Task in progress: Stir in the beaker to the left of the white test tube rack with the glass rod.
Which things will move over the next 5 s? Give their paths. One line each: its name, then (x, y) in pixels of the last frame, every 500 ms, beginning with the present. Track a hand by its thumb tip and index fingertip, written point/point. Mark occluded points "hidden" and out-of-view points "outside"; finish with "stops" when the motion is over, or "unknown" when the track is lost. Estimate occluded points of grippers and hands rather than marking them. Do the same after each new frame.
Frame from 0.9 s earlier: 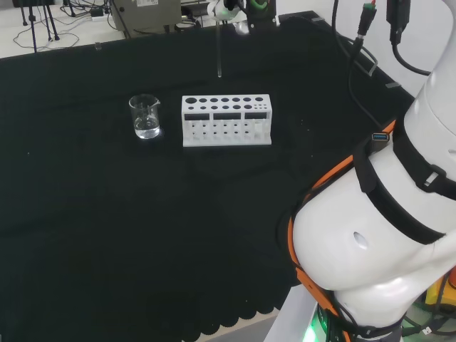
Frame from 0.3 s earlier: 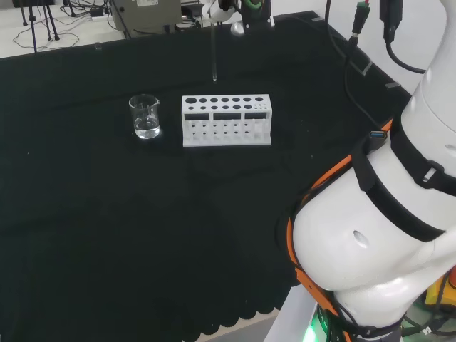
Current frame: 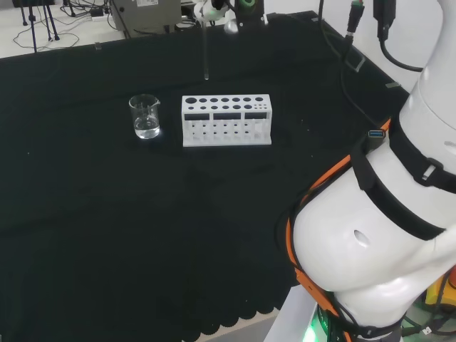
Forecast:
glass rod: (204, 41) (180, 43) (163, 41) (147, 52) (138, 59) (137, 66) (138, 81) (139, 86) (145, 86) (148, 90) (143, 96)
robot hand: (205, 17)/(199, 15) (181, 18)/(175, 16) (164, 15)/(158, 14) (149, 26)/(143, 24) (141, 32)/(134, 31) (140, 38)/(133, 37) (142, 55)/(135, 56) (142, 61)/(135, 61) (148, 61)/(142, 62) (151, 64)/(145, 66) (146, 71)/(140, 73)

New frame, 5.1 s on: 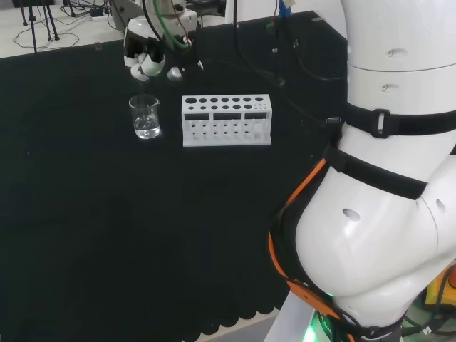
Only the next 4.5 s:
glass rod: (142, 98) (133, 83) (138, 84) (144, 84) (133, 84) (145, 81) (147, 83) (140, 82) (145, 82) (153, 83)
robot hand: (145, 73)/(138, 74) (134, 57)/(128, 58) (141, 58)/(134, 59) (147, 58)/(140, 60) (135, 58)/(129, 59) (148, 55)/(142, 56) (149, 57)/(143, 58) (142, 56)/(135, 58) (147, 56)/(141, 57) (157, 57)/(151, 58)

